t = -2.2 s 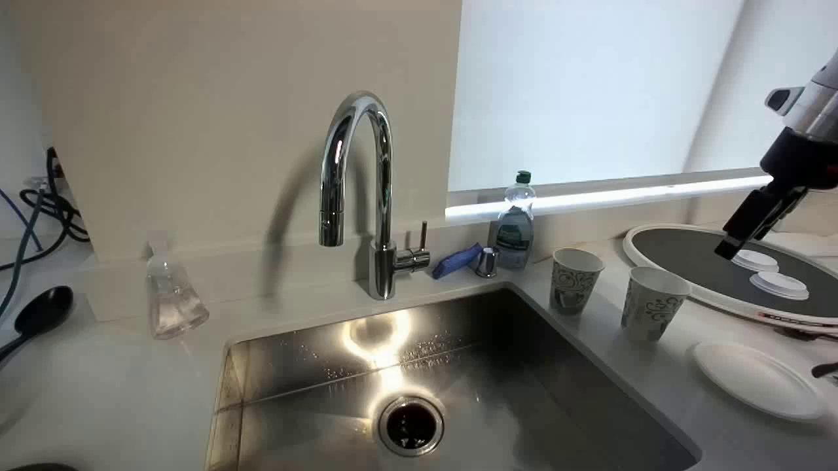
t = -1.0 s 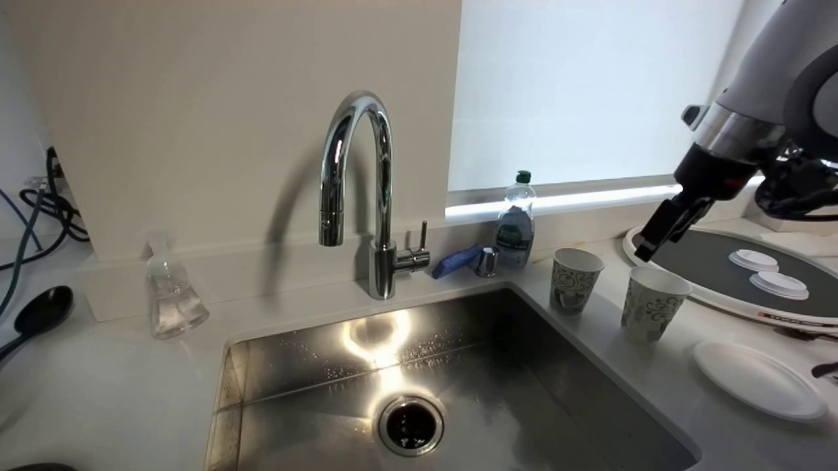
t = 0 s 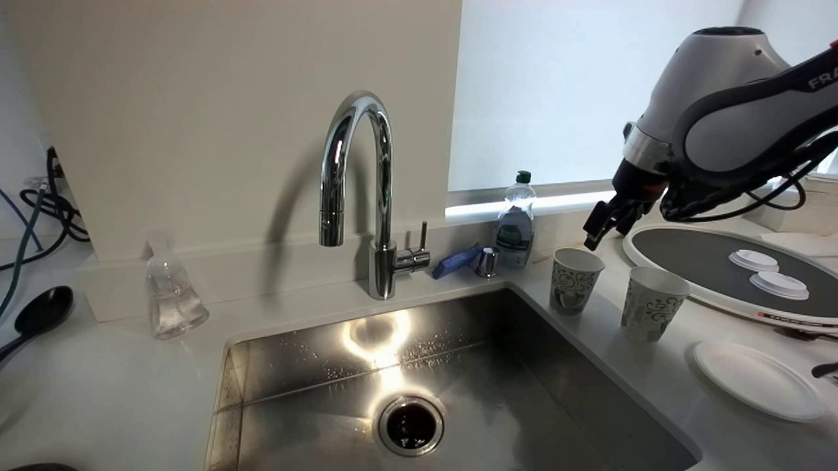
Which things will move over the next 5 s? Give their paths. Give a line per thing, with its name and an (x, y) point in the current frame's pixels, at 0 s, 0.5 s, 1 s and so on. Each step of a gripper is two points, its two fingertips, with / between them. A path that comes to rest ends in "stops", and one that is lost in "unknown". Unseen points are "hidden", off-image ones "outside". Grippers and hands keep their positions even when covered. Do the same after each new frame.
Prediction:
patterned paper cup: (574, 280) (574, 280) (574, 280) (574, 280) (574, 279) (566, 274) (542, 252) (519, 219) (505, 189) (493, 173) (489, 178)
gripper: (620, 232)/(591, 248) (611, 236)/(583, 251) (607, 239)/(581, 253) (601, 244)/(581, 257) (589, 256)/(585, 260) (579, 254)/(578, 255) (547, 228)/(547, 229) (524, 191)/(524, 192) (516, 165)/(515, 167) (502, 148)/(501, 149) (508, 149)/(507, 151)

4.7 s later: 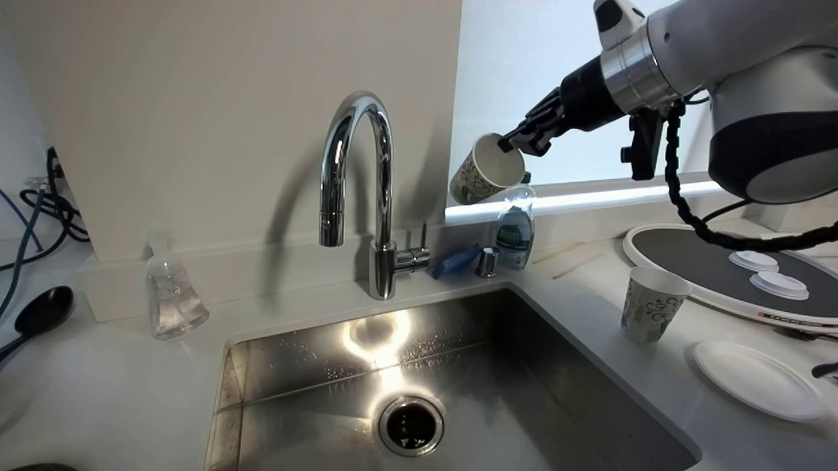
patterned paper cup: (488, 169) (489, 183) (492, 227) (515, 255) (549, 231) (578, 201) (589, 206) (577, 217) (535, 238) (492, 243) (459, 223)
gripper: (502, 146)/(501, 147) (509, 153)/(508, 154) (503, 197)/(503, 198) (503, 256)/(503, 258) (546, 187)/(547, 189) (569, 168)/(570, 170) (581, 178)/(582, 180) (569, 182)/(571, 184) (527, 199)/(528, 201) (492, 213)/(493, 214) (473, 190)/(473, 191)

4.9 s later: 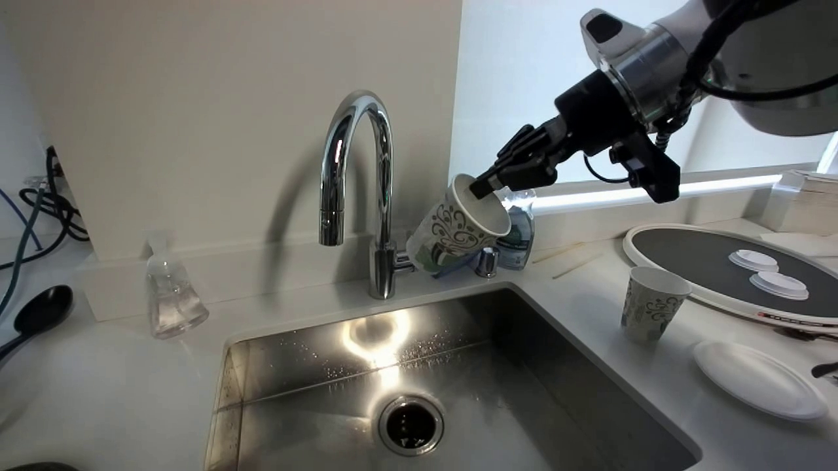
patterned paper cup: (460, 225) (456, 209) (459, 187) (461, 169) (460, 132) (456, 107) (457, 112) (459, 126) (462, 139) (467, 137) (472, 132)
gripper: (474, 193)/(474, 194) (469, 178)/(469, 179) (477, 156)/(477, 158) (481, 134)/(481, 136) (481, 101)/(481, 103) (480, 70)/(480, 72) (479, 76)/(479, 78) (480, 94)/(479, 96) (480, 104)/(480, 106) stops

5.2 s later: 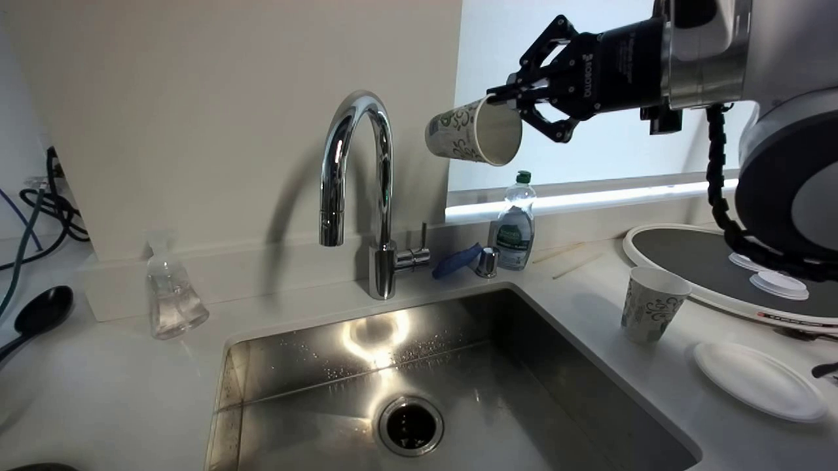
patterned paper cup: (475, 131) (489, 109) (489, 104) (494, 87) (500, 68) (509, 41) (516, 27) (515, 57) (515, 102) (541, 132) (560, 162)
gripper: (488, 98)/(488, 100) (503, 73)/(503, 76) (501, 72)/(501, 75) (511, 51)/(511, 54) (518, 32)/(518, 35) (527, 4)/(527, 7) outside (533, 21)/(532, 24) (526, 71)/(525, 73) (539, 100)/(540, 102) (561, 132)/(562, 134)

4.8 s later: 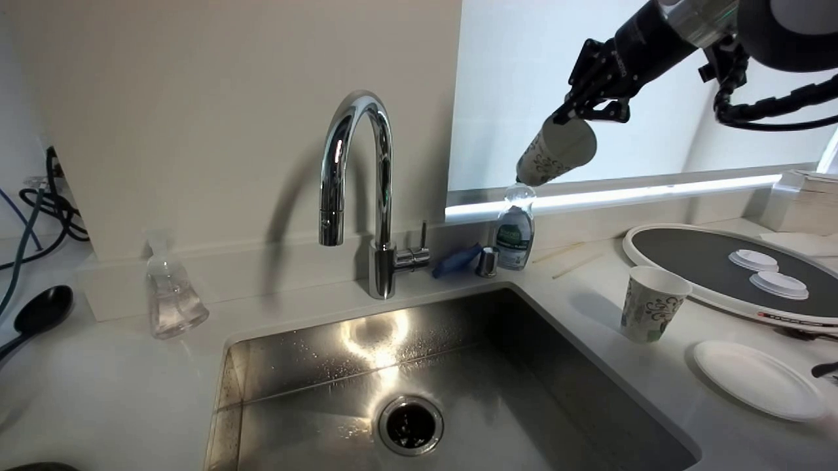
patterned paper cup: (557, 149) (566, 181) (580, 211) (580, 229) (580, 230) (590, 249) (595, 258) (597, 267) (592, 278) (589, 285) (588, 287)
gripper: (556, 120)/(557, 122) (560, 151)/(561, 153) (570, 181)/(572, 182) (570, 202)/(571, 204) (569, 202)/(570, 204) (577, 222)/(578, 223) (585, 230)/(587, 231) (580, 238)/(581, 239) (574, 254)/(576, 255) (570, 262)/(572, 262) (565, 263)/(573, 266)

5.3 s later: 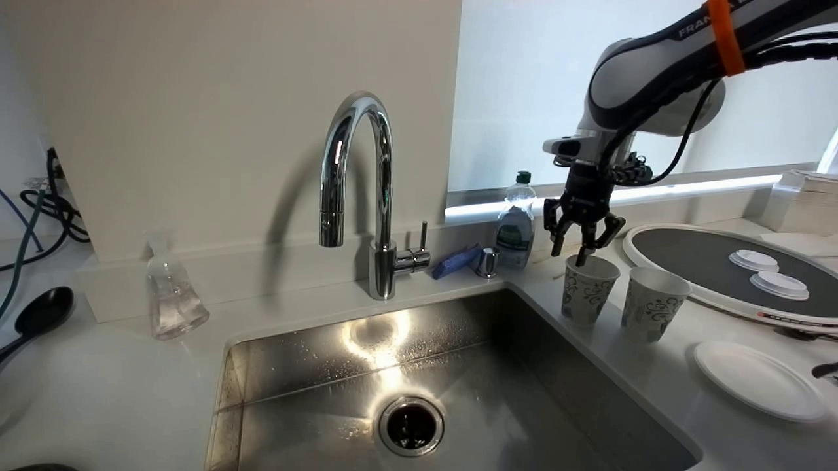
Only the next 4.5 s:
gripper: (558, 257)/(580, 265) (546, 229)/(588, 246) (550, 196)/(594, 215) (562, 183)/(608, 203) (568, 182)/(614, 202) (598, 178)/(643, 193) (609, 181)/(657, 193) (585, 171)/(631, 191) stops

